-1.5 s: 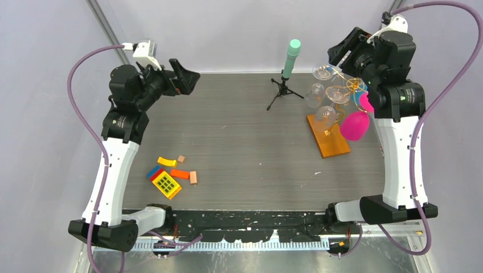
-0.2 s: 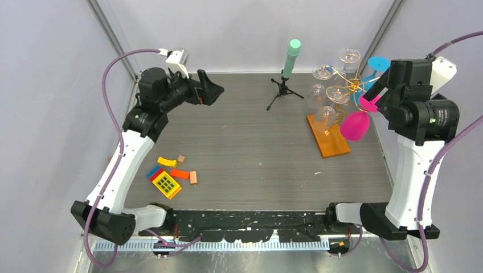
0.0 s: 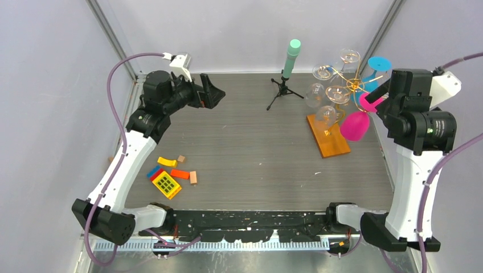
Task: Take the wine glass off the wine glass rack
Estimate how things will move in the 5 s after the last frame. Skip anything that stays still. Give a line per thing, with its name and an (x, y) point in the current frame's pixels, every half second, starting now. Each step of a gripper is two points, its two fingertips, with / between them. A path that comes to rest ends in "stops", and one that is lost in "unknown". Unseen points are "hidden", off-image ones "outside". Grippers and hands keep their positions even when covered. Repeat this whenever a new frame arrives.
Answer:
pink wine glass: (359, 119) (359, 119) (359, 119) (359, 119) (361, 121) (372, 127) (366, 128) (359, 125) (360, 115) (371, 111) (380, 122)
robot's left gripper: (205, 89)/(225, 92) (211, 98)/(230, 102) stops
robot's right gripper: (379, 98)/(400, 122) (378, 99)/(389, 121) (373, 109)/(380, 127) (372, 99)/(381, 120) (378, 107)/(380, 112) (380, 106)/(380, 106) (376, 110)/(376, 110) (370, 108)/(370, 108) (370, 97)/(370, 97) (385, 93)/(385, 93) (396, 104)/(396, 104)

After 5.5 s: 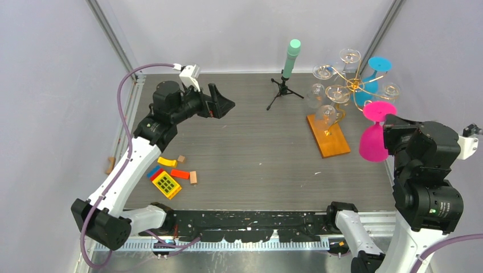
pink wine glass: (376, 133) (327, 110) (313, 71) (307, 57) (298, 58) (284, 59) (257, 52) (216, 80) (174, 108) (166, 112) (166, 112)
robot's left gripper: (216, 100)/(234, 103) (225, 95)/(239, 95) (265, 90)/(268, 83) (281, 74)/(273, 58) (282, 67)/(274, 54) (275, 55)/(275, 55) (244, 48)/(244, 48) (212, 75)/(212, 75) (180, 107)/(180, 107) (173, 105)/(175, 104) (162, 98)/(181, 94)
robot's right gripper: (389, 115)/(389, 115) (346, 93)/(346, 93) (341, 59)/(341, 59) (340, 44)/(340, 44) (334, 46)/(334, 46) (329, 52)/(328, 54) (330, 50)/(321, 69) (331, 62)/(332, 78) (337, 69)/(343, 85) (339, 73)/(345, 89) (341, 75)/(348, 92)

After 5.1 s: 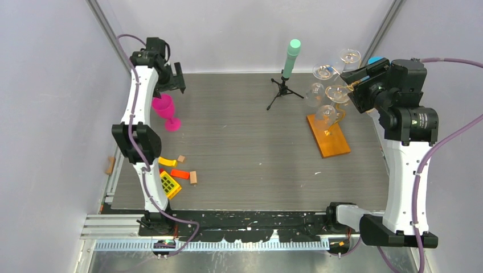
robot's left gripper: (161, 97)/(182, 92) (177, 78)/(197, 70) (194, 79)/(207, 68) stops
robot's right gripper: (343, 75)/(350, 92) (347, 87)/(354, 102) (341, 96)/(346, 108) (340, 95)/(344, 110) (339, 95)/(341, 105) (342, 96)/(342, 99) (342, 96)/(342, 98) (344, 98)/(344, 102) (345, 97)/(346, 106) (342, 97)/(343, 104) (344, 97)/(344, 98)

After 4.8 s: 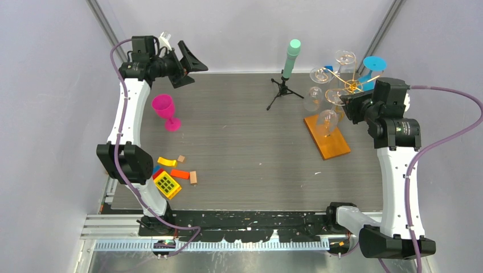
clear wine glass: (330, 115) (336, 118) (331, 115) (328, 108) (337, 110) (335, 118) (330, 126) (302, 138) (291, 140) (287, 139) (285, 137)
robot's left gripper: (194, 80)/(207, 68) (194, 80)/(207, 68) (194, 80)/(207, 68) (190, 79)/(204, 67) (176, 79)/(192, 66) (190, 76)/(203, 65) (230, 101)/(242, 100) (263, 124)/(269, 138) (289, 125)/(292, 140) (301, 133)/(300, 139) (300, 132)/(300, 133)
robot's right gripper: (343, 98)/(344, 102) (343, 96)/(344, 97) (342, 91)/(342, 92) (336, 86)/(336, 87) (347, 90)/(347, 90) (353, 96)/(353, 97) (341, 107)/(342, 107) (317, 123)/(317, 123) (310, 122)/(310, 122) (307, 119)/(307, 120) (309, 110)/(305, 122)

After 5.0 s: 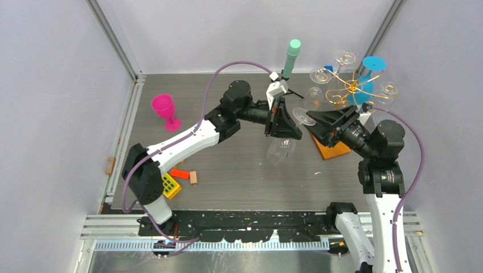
clear wine glass: (288, 140) (255, 101) (242, 82) (238, 82) (237, 82) (245, 96) (254, 113) (263, 121) (266, 124) stops
robot's left gripper: (301, 134)/(301, 135) (265, 87)/(266, 87) (241, 63)/(242, 62) (240, 66)/(240, 65) (230, 70)/(230, 67) (206, 103)/(221, 97) (193, 117)/(215, 116) (191, 120)/(213, 120) (192, 119)/(215, 120) (193, 119)/(215, 120) (204, 119)/(224, 123)
robot's right gripper: (308, 112)/(305, 121) (292, 108)/(293, 120) (256, 106)/(260, 112) (246, 96)/(249, 100) (241, 92)/(241, 92) (245, 103)/(245, 103) (252, 116)/(252, 116) (258, 122)/(258, 122) (261, 122)/(263, 122) (259, 120)/(265, 119) (254, 109)/(264, 107)

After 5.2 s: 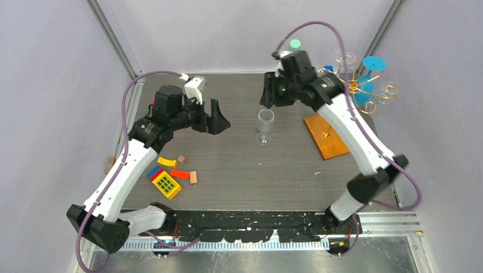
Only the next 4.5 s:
clear wine glass: (316, 90) (316, 90) (316, 90) (316, 90) (319, 90) (320, 90) (322, 90) (323, 90) stops
robot's left gripper: (212, 119)/(230, 124) (220, 113)/(236, 119) (215, 113)/(232, 119) (204, 112)/(224, 117) stops
robot's right gripper: (262, 102)/(272, 101) (323, 75)/(338, 82) (328, 71)/(339, 80) (322, 75)/(330, 81) (324, 75)/(328, 78) stops

